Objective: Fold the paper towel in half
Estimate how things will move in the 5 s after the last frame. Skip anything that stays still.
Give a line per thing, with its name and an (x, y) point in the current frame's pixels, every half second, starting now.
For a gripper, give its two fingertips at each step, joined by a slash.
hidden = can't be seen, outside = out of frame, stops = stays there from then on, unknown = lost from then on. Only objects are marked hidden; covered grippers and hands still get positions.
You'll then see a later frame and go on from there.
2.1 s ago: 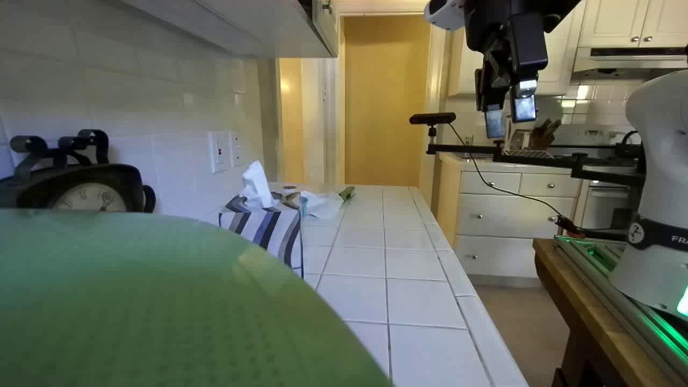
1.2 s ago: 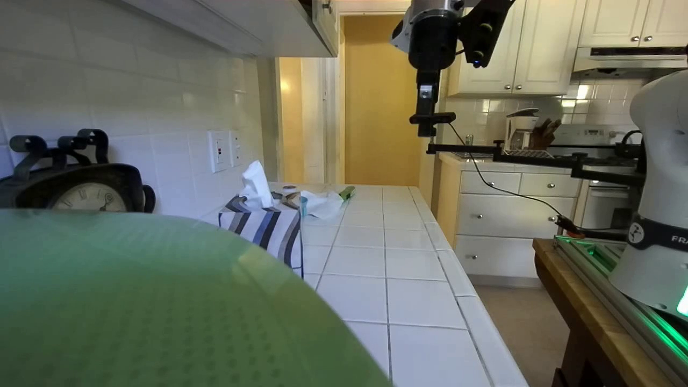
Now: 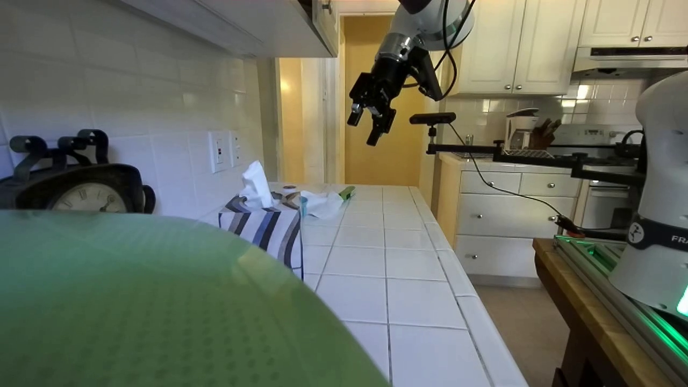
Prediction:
gripper: (371, 145)/(354, 128) (356, 162)/(337, 148) (331, 164)/(313, 150) (331, 179)/(314, 167) (333, 189)/(316, 179) (336, 187)/(319, 178) (339, 191)/(322, 183) (335, 192)/(319, 185) (330, 194)/(320, 190) (325, 193)/(322, 192) (324, 190)/(324, 190)

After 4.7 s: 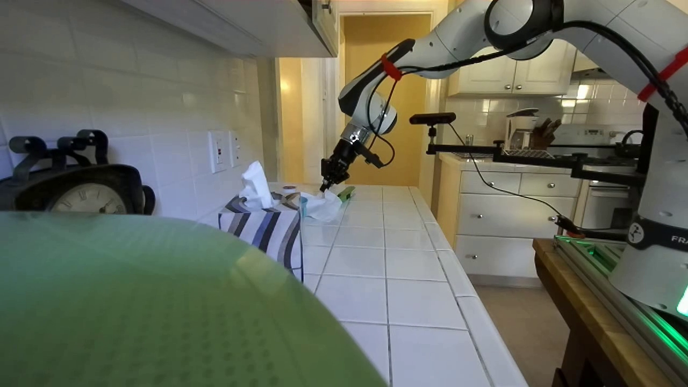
gripper: (323, 193)/(323, 193) (323, 184)/(323, 184) (316, 181)/(316, 181) (315, 178)/(315, 178) (324, 184)/(324, 184) (319, 192)/(319, 192) (320, 201)/(320, 201) (328, 210)/(328, 210) (340, 218)/(340, 219) (345, 221)/(346, 222) (344, 222)/(348, 225)

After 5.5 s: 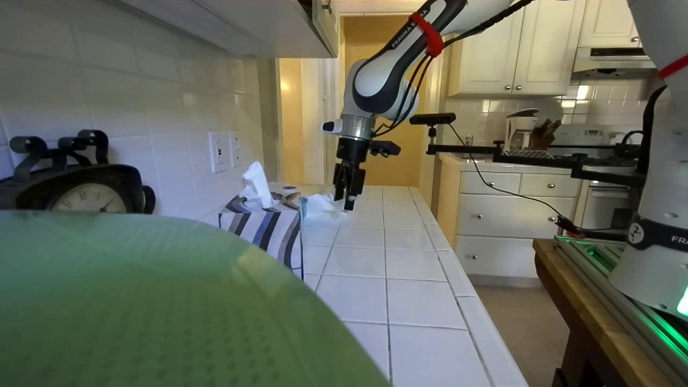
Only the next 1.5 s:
gripper: (338, 203)/(348, 210) (345, 183)/(353, 191) (361, 173)/(359, 179) (374, 151)/(362, 158)

